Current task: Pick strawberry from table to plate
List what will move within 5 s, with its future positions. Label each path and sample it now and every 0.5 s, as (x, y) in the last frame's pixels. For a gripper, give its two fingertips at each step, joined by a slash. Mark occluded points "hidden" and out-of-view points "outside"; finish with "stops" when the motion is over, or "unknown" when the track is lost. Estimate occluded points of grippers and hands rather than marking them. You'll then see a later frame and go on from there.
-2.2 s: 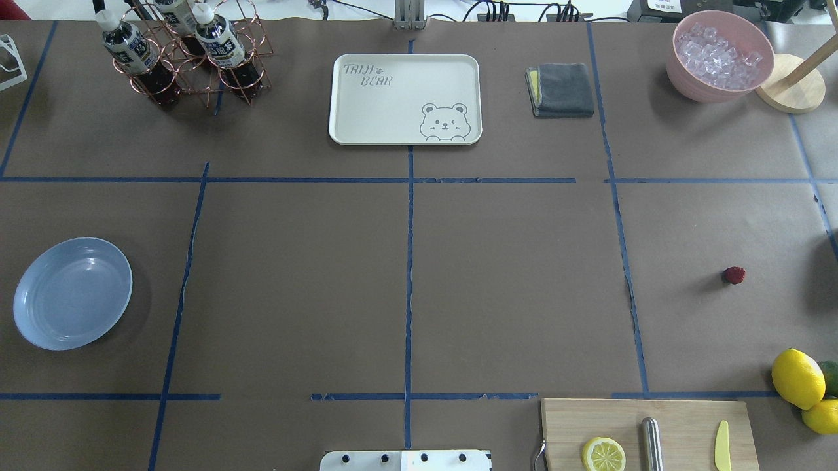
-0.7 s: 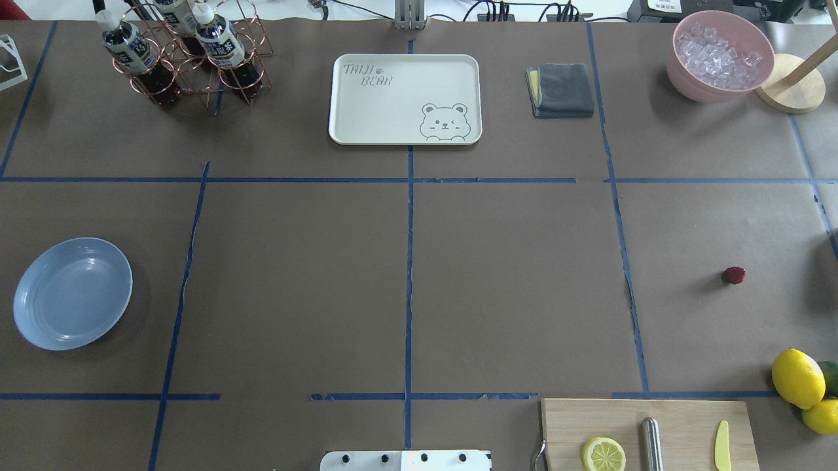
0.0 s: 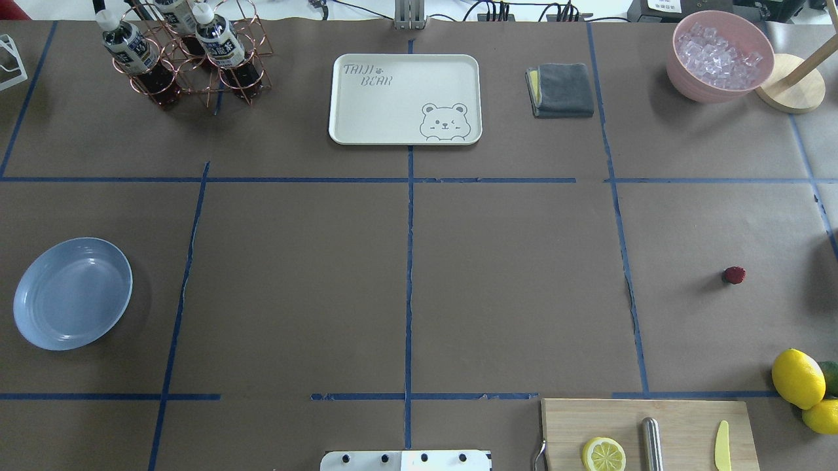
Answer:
blue plate: (73, 293) (73, 293) (73, 293) (94, 290) (151, 260) (284, 234) (374, 247) (406, 266) (409, 273) stops
robot's left gripper: outside (10, 243)/(36, 249) (29, 264)/(54, 271) (51, 272)/(62, 276) (96, 249)/(98, 250) (227, 208)/(229, 208) (336, 238)/(338, 238) (353, 253)/(355, 253) (356, 258)/(361, 258) (307, 228)/(344, 235) (110, 118)/(153, 143)

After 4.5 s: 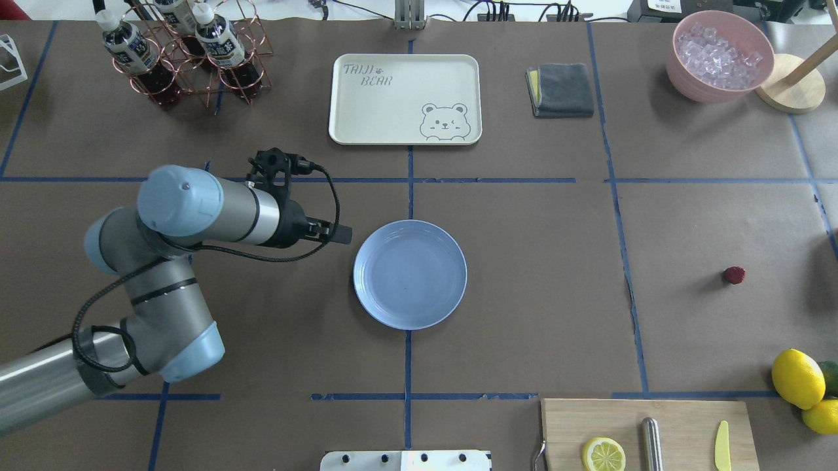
red strawberry: (735, 275) (735, 275) (735, 275) (735, 275) (735, 275) hidden (732, 275) (629, 257) (502, 235) hidden hidden
robot's left gripper: (308, 229)/(345, 235) (113, 119)/(155, 144) outside outside stops
robot's right gripper: outside outside (800, 171)/outside (758, 217)/(803, 205) (734, 254)/(775, 241) (724, 277)/(759, 264) (723, 277)/(736, 271) (655, 239)/(669, 235) (492, 221)/(509, 220) (407, 240)/(424, 239) (397, 262)/(413, 261)

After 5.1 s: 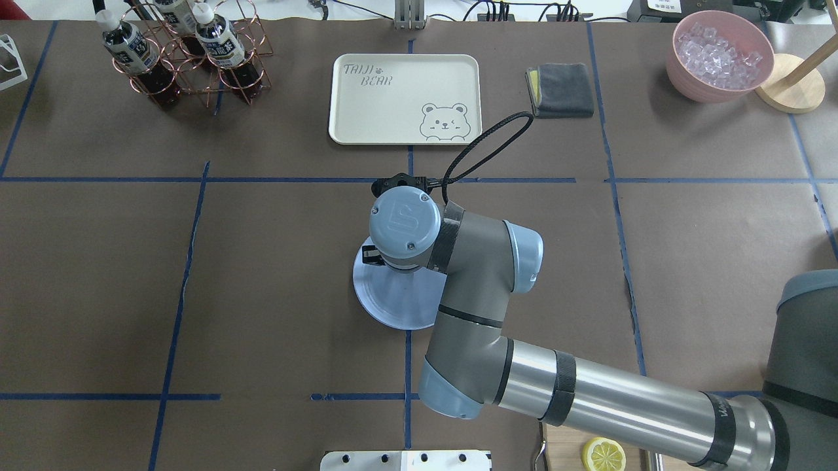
robot's right gripper: (397, 263)/(413, 262) (388, 261)/(416, 260) (428, 200)/(479, 198) (601, 143)/(648, 129) (828, 142)/outside outside outside outside outside stops

